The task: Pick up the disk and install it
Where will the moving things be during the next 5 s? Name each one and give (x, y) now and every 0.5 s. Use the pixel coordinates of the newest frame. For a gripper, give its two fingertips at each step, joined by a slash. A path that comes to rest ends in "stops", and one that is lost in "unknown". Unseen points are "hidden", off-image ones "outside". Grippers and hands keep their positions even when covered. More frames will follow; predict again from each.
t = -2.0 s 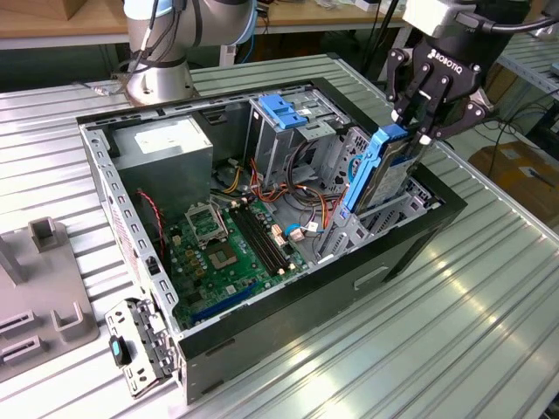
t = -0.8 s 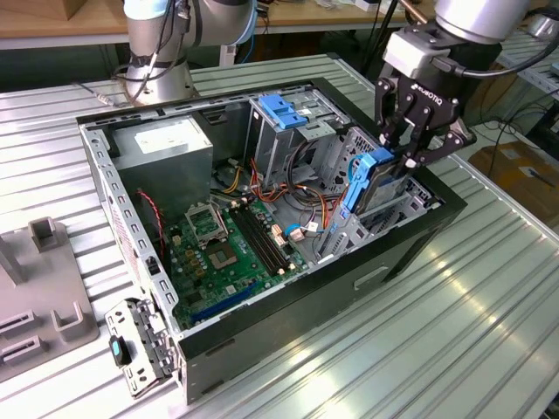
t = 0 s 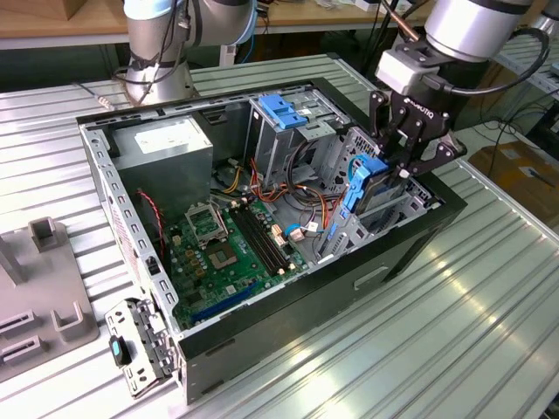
hard disk in blue caddy: (372, 196) (369, 203) (366, 207) (365, 211) (364, 212) (364, 212) (364, 213) (362, 216) (360, 222) stops
gripper: (380, 168)/(392, 180) (376, 174)/(389, 186) (373, 180)/(385, 192) (370, 185)/(382, 197) (368, 188)/(380, 200) (368, 188)/(380, 200) (367, 186)/(382, 202) (367, 186)/(382, 202) (364, 183)/(385, 204) (369, 176)/(390, 198) (370, 175)/(392, 196)

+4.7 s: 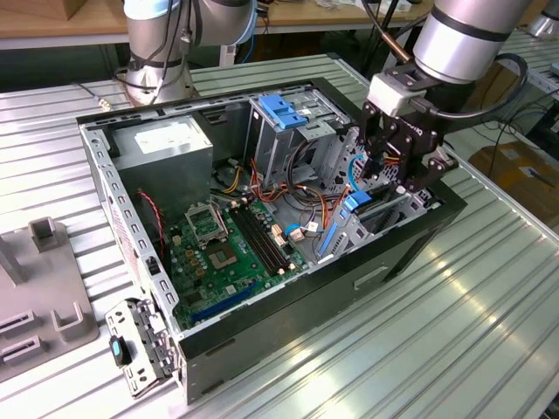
gripper: (369, 176)/(391, 197) (371, 174)/(394, 195) (372, 175)/(394, 196) (376, 180)/(389, 192) (383, 187)/(383, 187) (383, 187)/(384, 187) (381, 191)/(381, 191) (380, 193)/(380, 193) stops

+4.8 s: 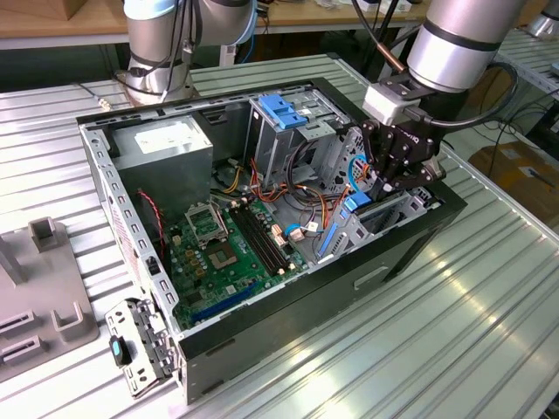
gripper: (378, 195)/(379, 195) (378, 195)/(378, 196) (377, 197)/(377, 197) (377, 196)/(378, 196) (382, 189)/(382, 189) (384, 185)/(385, 185) (385, 185)/(385, 185) (389, 179)/(389, 179) stops

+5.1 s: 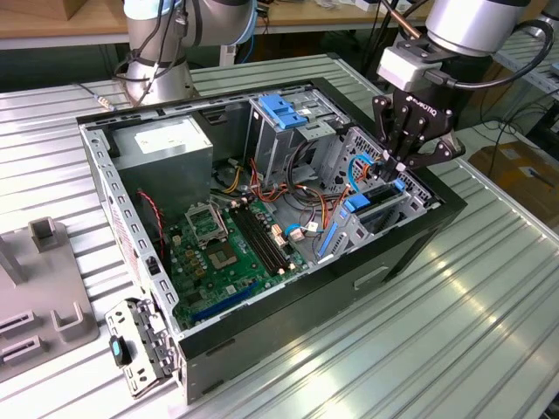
gripper: (390, 177)/(390, 177) (390, 176)/(390, 177) (388, 174)/(389, 174) (385, 171)/(385, 171) (387, 168)/(387, 168) (391, 166)/(391, 167) (392, 166)/(392, 166) (392, 166)/(392, 166) (389, 163)/(396, 169) (387, 161)/(397, 170) (383, 158)/(393, 167)

